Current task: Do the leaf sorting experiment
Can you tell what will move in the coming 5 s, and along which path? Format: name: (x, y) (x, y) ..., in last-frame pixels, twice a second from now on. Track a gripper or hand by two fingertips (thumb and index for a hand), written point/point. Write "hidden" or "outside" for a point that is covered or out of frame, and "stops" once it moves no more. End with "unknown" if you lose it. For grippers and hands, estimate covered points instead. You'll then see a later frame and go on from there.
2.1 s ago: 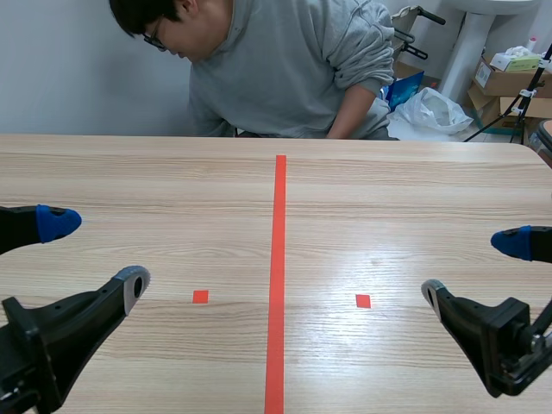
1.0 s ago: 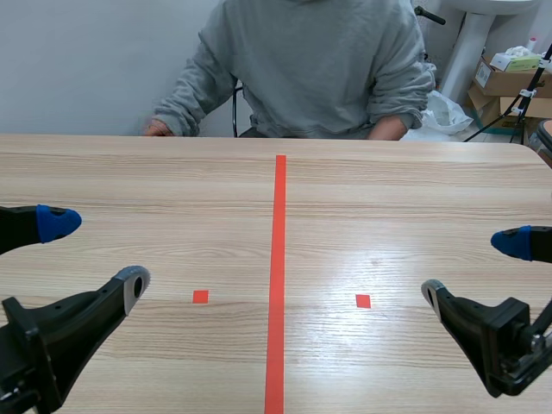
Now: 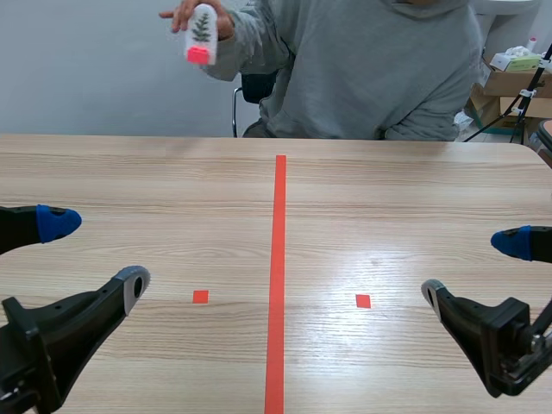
white leaf card with red brick: (201, 35) (265, 197) (273, 233) stops
hand on the left: (226, 33)/(185, 26) (288, 185)/(244, 194) (295, 230)/(253, 242) outside outside outside outside outside outside outside outside
robot's right gripper: (439, 279)/(505, 240) (439, 279)/(505, 240) (439, 279)/(505, 240) (439, 279)/(505, 240) (439, 279)/(505, 240) (438, 279)/(505, 240) (438, 278)/(505, 239) (429, 226)/(486, 182) (358, 209)/(392, 170) (265, 227)/(294, 187) (268, 240)/(296, 204)

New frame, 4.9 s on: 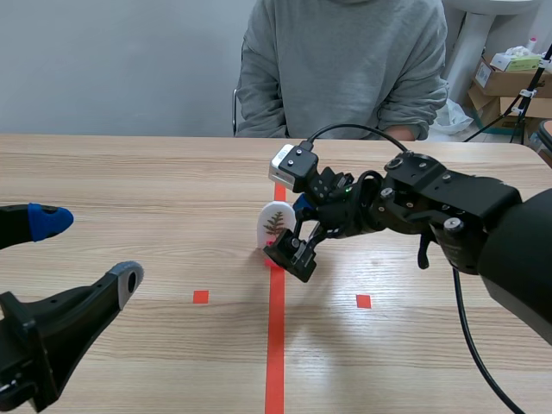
white leaf card with red brick: (276, 233) (276, 233) (277, 235) (280, 225) (468, 151) (491, 172) (486, 213) stops
white card with brown fern leaf: hidden hidden hidden hidden hidden hidden hidden hidden hidden (342, 81) (305, 165)
hand on the right: outside outside outside outside outside outside outside outside outside (354, 89)/(350, 93) (321, 171)/(317, 177)
robot's right gripper: (268, 241)/(297, 204) (271, 231)/(289, 205) (275, 217)/(279, 211) (285, 203)/(288, 200) (487, 133)/(491, 132) (507, 156)/(512, 156) (499, 196)/(503, 197) (474, 203)/(528, 207) (510, 174)/outside (482, 224)/(545, 181) (482, 307)/(540, 260)

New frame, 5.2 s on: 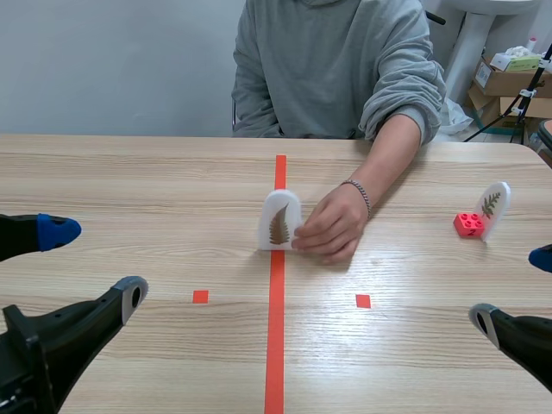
white card with brown fern leaf: (280, 221) (281, 226) (279, 234) stops
hand on the right: (299, 226)/(295, 233) (307, 204)/(301, 209) (323, 140)/(316, 138) outside outside outside outside outside outside outside outside
robot's right gripper: (482, 305)/(540, 258) (482, 305)/(540, 258) (481, 299)/(539, 252) (481, 299)/(539, 252) (481, 299)/(539, 252) (483, 303)/(541, 255) (487, 275)/(545, 221) (390, 242)/(427, 189) (275, 233)/(306, 188) (262, 255)/(294, 213) (260, 249)/(278, 224)

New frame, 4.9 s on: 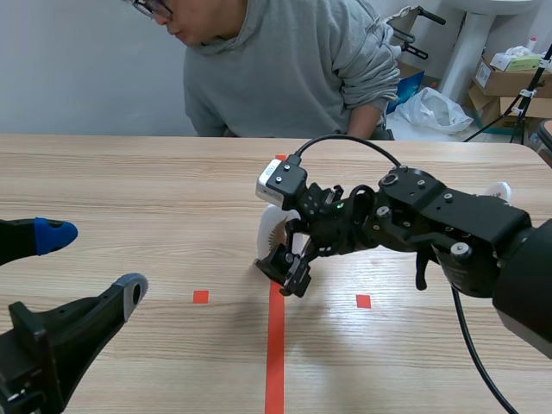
white card with brown fern leaf: (279, 234) (275, 243) (348, 195) (494, 217) (533, 239) (543, 257) stops
robot's left gripper: (73, 236)/(135, 277) (73, 236)/(135, 277) (73, 236)/(135, 276) (73, 236)/(135, 276) (73, 236)/(135, 276) (74, 240)/(135, 280) (74, 241)/(135, 281) (74, 241)/(135, 281) (75, 222)/(136, 261) stops
robot's right gripper: (261, 255)/(284, 221) (266, 238)/(269, 234) (338, 193)/(341, 191) (495, 211)/(499, 211) (549, 236)/outside (548, 241)/outside (527, 244)/outside outside (512, 257)/outside (408, 305)/(457, 249) (415, 294)/(464, 238)

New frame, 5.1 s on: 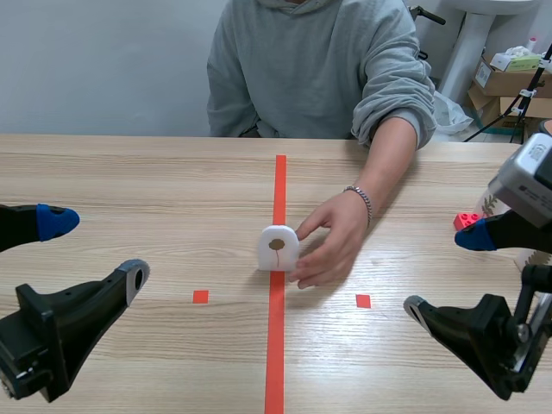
hand on the right: (297, 236)/(296, 265) outside outside outside outside outside outside outside outside (335, 138)/(328, 148) (332, 137)/(324, 148)
robot's left gripper: (75, 223)/(136, 263) (75, 223)/(136, 263) (75, 223)/(136, 263) (75, 223)/(136, 263) (77, 221)/(138, 261) (148, 226)/(188, 266) (228, 224)/(258, 263) (267, 227)/(294, 269) (270, 237)/(285, 264) (276, 247)/(279, 253) (282, 249)/(283, 250)

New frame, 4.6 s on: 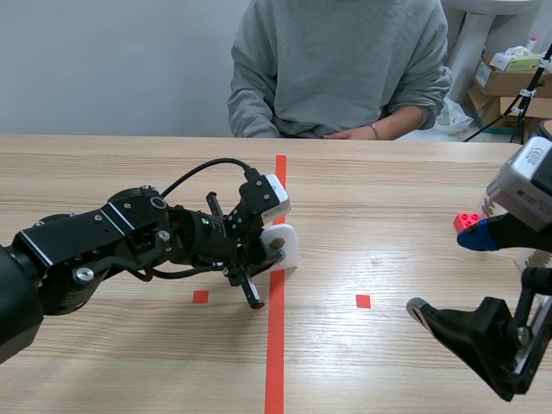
white card with round leaf: (278, 248) (280, 250) (176, 208) (72, 166) (47, 203) (49, 212) stops
hand on the left: outside outside outside outside (136, 142)/(117, 141) (172, 103)/(161, 99) (200, 87)/(194, 86) (217, 83)/(213, 85) (218, 85)/(214, 89) (204, 95)/(192, 98) (219, 96)/(210, 100)
hand on the right: (323, 137)/(317, 148) (335, 137)/(326, 148) (279, 122)/(275, 132) (223, 108)/(224, 115) (310, 82)/(296, 96) (357, 109)/(347, 120) (364, 111)/(356, 121) (361, 108)/(356, 116) (364, 109)/(360, 115) (399, 106)/(396, 114) (421, 98)/(420, 105)
robot's left gripper: (277, 247)/(279, 252) (282, 250)/(282, 251) (231, 182)/(232, 183) (70, 172)/(71, 172) (47, 204)/(48, 204) (48, 214)/(49, 214) (38, 214)/(59, 217) (21, 191)/(76, 202) (82, 161)/(140, 203) (106, 220)/(165, 272) (82, 247)/(140, 299)
robot's right gripper: (417, 295)/(466, 238) (417, 295)/(466, 238) (417, 295)/(466, 237) (417, 295)/(466, 237) (417, 293)/(466, 236) (417, 293)/(466, 236) (417, 293)/(466, 236) (417, 293)/(466, 236) (417, 286)/(466, 228) (412, 286)/(461, 228) (430, 292)/(479, 234)

